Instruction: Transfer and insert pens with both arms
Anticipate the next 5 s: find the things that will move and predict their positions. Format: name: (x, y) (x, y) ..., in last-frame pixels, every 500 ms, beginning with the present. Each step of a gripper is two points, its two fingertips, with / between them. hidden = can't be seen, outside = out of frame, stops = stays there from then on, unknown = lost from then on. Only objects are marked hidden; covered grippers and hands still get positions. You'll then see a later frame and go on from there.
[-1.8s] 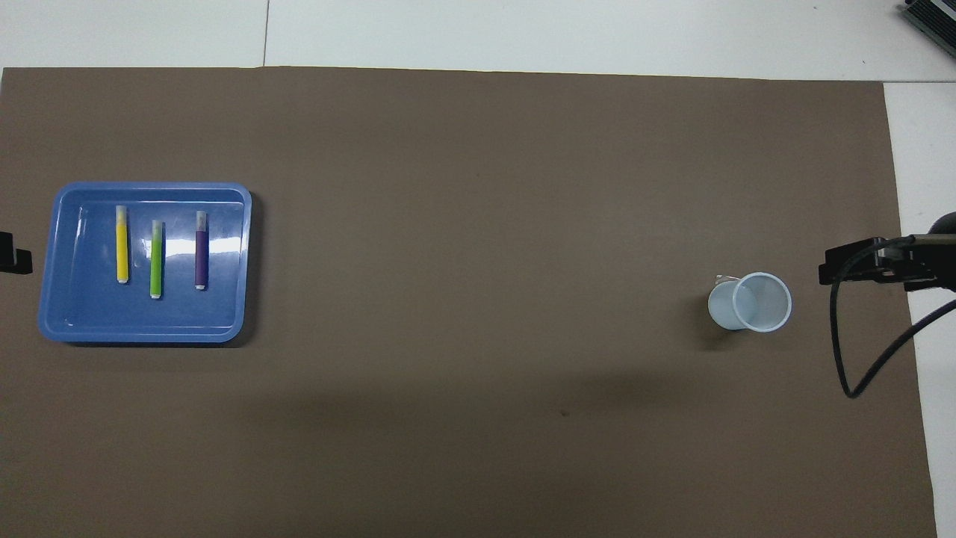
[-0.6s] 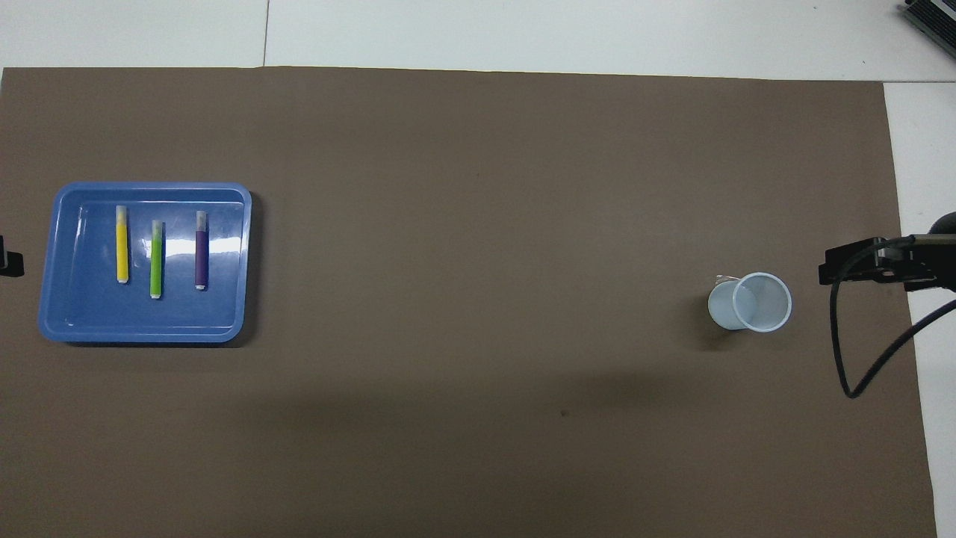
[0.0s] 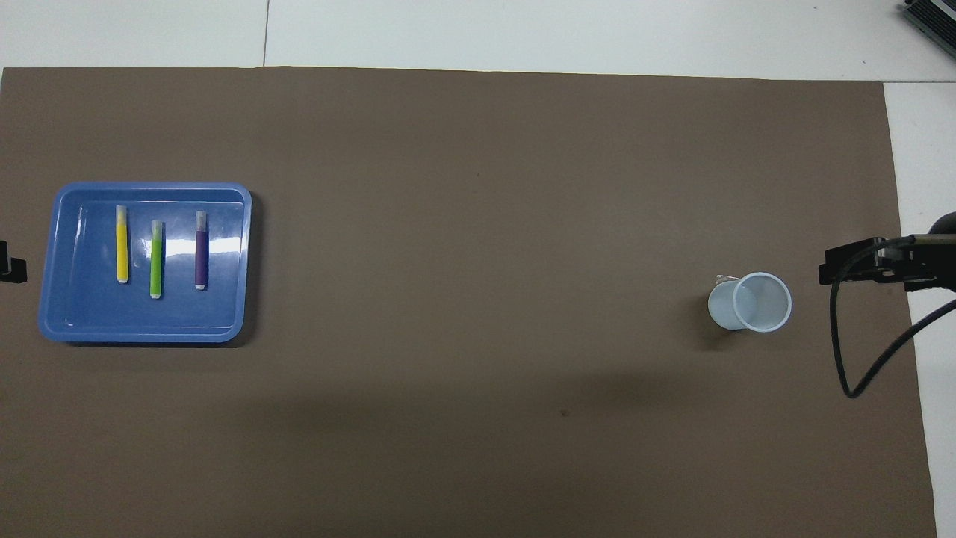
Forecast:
robot's left gripper: (12, 271)/outside (11, 272)/outside (12, 273)/outside (17, 277)/outside (33, 291)/outside (77, 291)/outside (120, 288)/(49, 303) (169, 272)/(107, 284) (198, 261)/(142, 271) (214, 253)/(164, 262) (220, 248)/(177, 256)

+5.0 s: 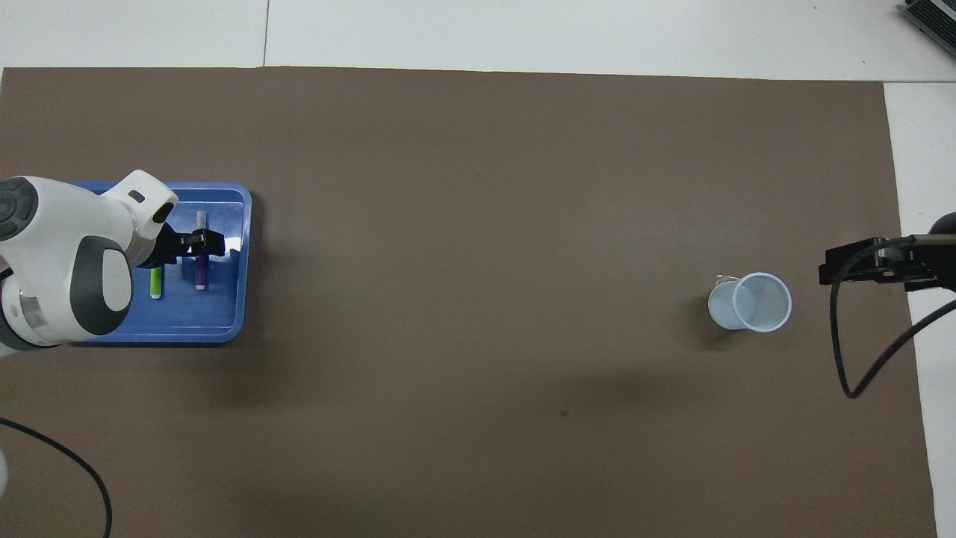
purple pen: (202, 250) (202, 250) (203, 246) (206, 240) (186, 226) (214, 236) (245, 247) (289, 275) (327, 298) (340, 304) (341, 306)
robot's left gripper: (220, 248)/(174, 256) (213, 249)/(192, 253) (208, 244)/(199, 246) (211, 238)/(202, 239) (191, 222)/(181, 226) (202, 217)/(193, 227) (251, 235)/(246, 250) (299, 271)/(297, 287) (347, 293)/(347, 308) stops
robot's right gripper: (909, 281)/(827, 275) (909, 281)/(827, 275) (909, 281)/(827, 275) (909, 281)/(827, 275) (909, 281)/(827, 275) (868, 283)/(786, 285) (717, 284)/(650, 272) (530, 303)/(457, 277) (414, 339)/(334, 325) (408, 324)/(344, 314) (400, 309)/(347, 299)

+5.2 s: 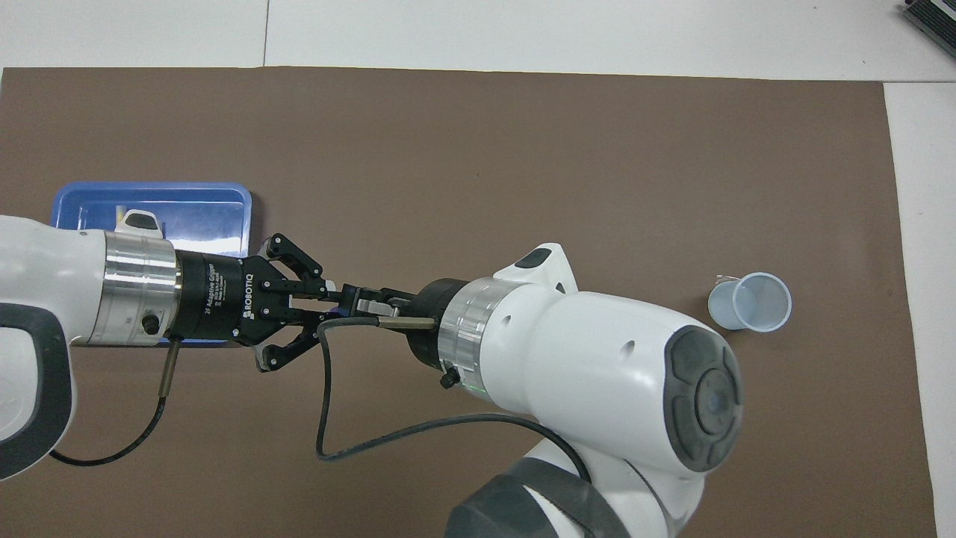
purple pen: (341, 306) (341, 306) (342, 307) (406, 313) (552, 316) (685, 307) (759, 291) (757, 294) (749, 299) (744, 303) hidden
robot's left gripper: (352, 299)/(352, 314) (353, 299)/(353, 314) (354, 299)/(354, 314) (352, 283)/(353, 335) (343, 287)/(340, 338) (300, 309)/(275, 348) (207, 312)/(169, 332) (126, 304)/(87, 310) (134, 269)/(99, 272) (156, 256)/(126, 258) (167, 251)/(140, 253)
robot's right gripper: (395, 305)/(350, 296) (390, 303)/(351, 295) (375, 300)/(361, 297) (404, 302)/(391, 300) (570, 306)/(557, 308) (700, 287)/(688, 294) (778, 258)/(768, 267) (754, 267)/(745, 275) (773, 267)/(749, 291) (757, 256)/(715, 300) (742, 263)/(695, 299)

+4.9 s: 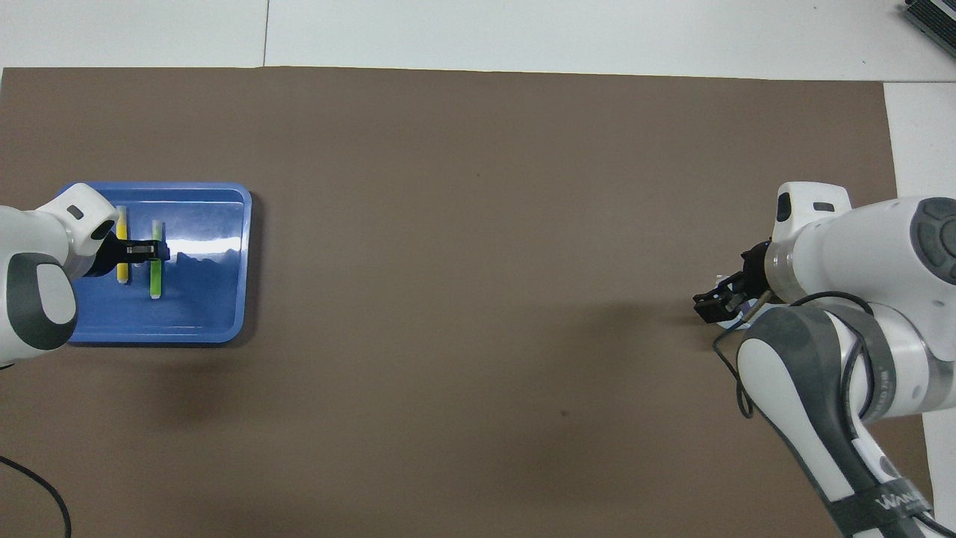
green pen: (157, 260) (157, 260) (158, 255) (161, 246) (236, 230) (280, 231) (312, 237) (327, 261) (334, 269) stops
robot's left gripper: (165, 252)/(138, 254) (160, 249)/(150, 249) (160, 250)/(152, 251) (165, 232)/(156, 237) (241, 218)/(235, 229) (286, 221)/(285, 234) (317, 230)/(316, 242) (338, 250)/(337, 263) (343, 259)/(341, 272) stops
robot's right gripper: (745, 260)/(700, 300) (705, 277)/(654, 300) (681, 289)/(628, 295) (622, 299)/(569, 288) (552, 284)/(497, 263) (465, 286)/(405, 262) (395, 297)/(326, 276) (390, 259)/(320, 239) (396, 238)/(339, 220) (392, 249)/(335, 233) (392, 252)/(335, 236)

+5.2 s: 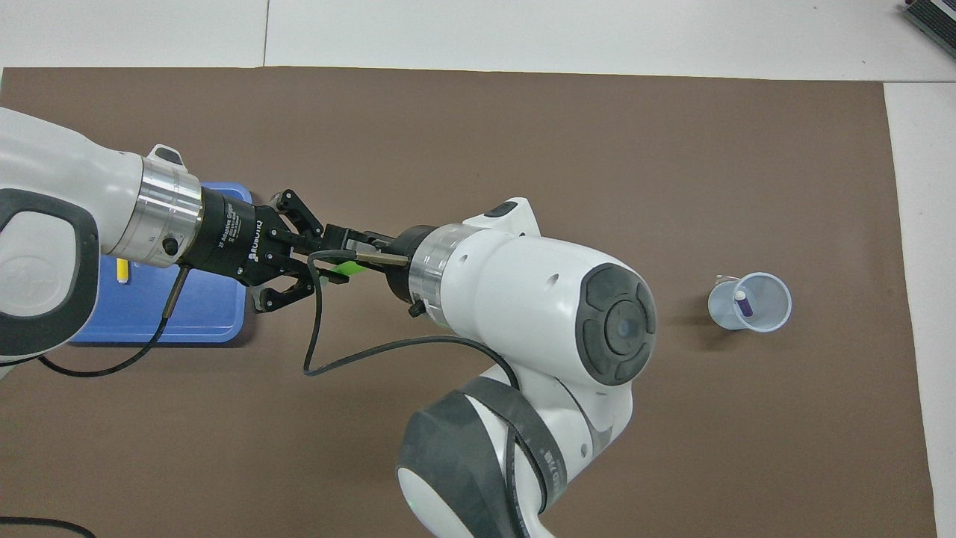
green pen: (336, 272) (336, 272) (336, 272) (336, 272) (336, 272) (336, 274) (342, 275) (417, 267) (632, 278) hidden (762, 294)
robot's left gripper: (345, 263)/(343, 276) (345, 263)/(343, 276) (345, 264)/(343, 277) (345, 264)/(343, 277) (345, 264)/(343, 277) (346, 266)/(344, 279) (348, 267)/(346, 280) (341, 246)/(329, 314) (281, 258)/(249, 322) (180, 267)/(131, 311) (118, 261)/(63, 282)
robot's right gripper: (392, 255)/(335, 239) (381, 253)/(342, 242) (372, 267)/(335, 259) (372, 267)/(337, 259) (372, 275)/(341, 269) (373, 273)/(345, 267) (363, 272)/(350, 269) (426, 265)/(414, 263) (648, 270)/(637, 275) (765, 280)/(756, 287) (774, 284)/(765, 292)

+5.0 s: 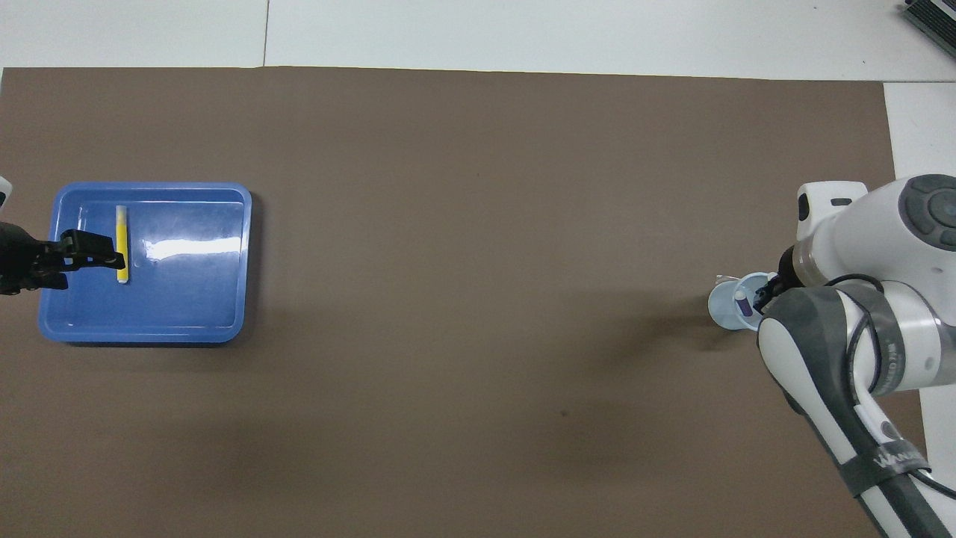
yellow pen: (122, 245) (122, 245) (122, 245) (122, 245) (123, 245) (124, 244) (128, 241) (136, 236) (165, 236) (211, 231) (269, 251)
robot's left gripper: (116, 260)/(61, 279) (106, 249)/(55, 258) (130, 238)/(88, 244) (141, 235)/(102, 239) (139, 235)/(114, 238) (128, 237)/(119, 237) (120, 235)/(110, 236) (139, 226)/(131, 231) (169, 226)/(164, 236) (223, 224)/(220, 237) (282, 246)/(280, 260)
robot's right gripper: (773, 285)/(765, 294) (784, 270)/(751, 304) (748, 262)/(703, 297) (718, 269)/(667, 290) (696, 278)/(643, 289) (681, 283)/(627, 289) (644, 279)/(590, 280) (587, 284)/(529, 276) (549, 281)/(489, 269) (494, 292)/(430, 268) (407, 317)/(338, 290)

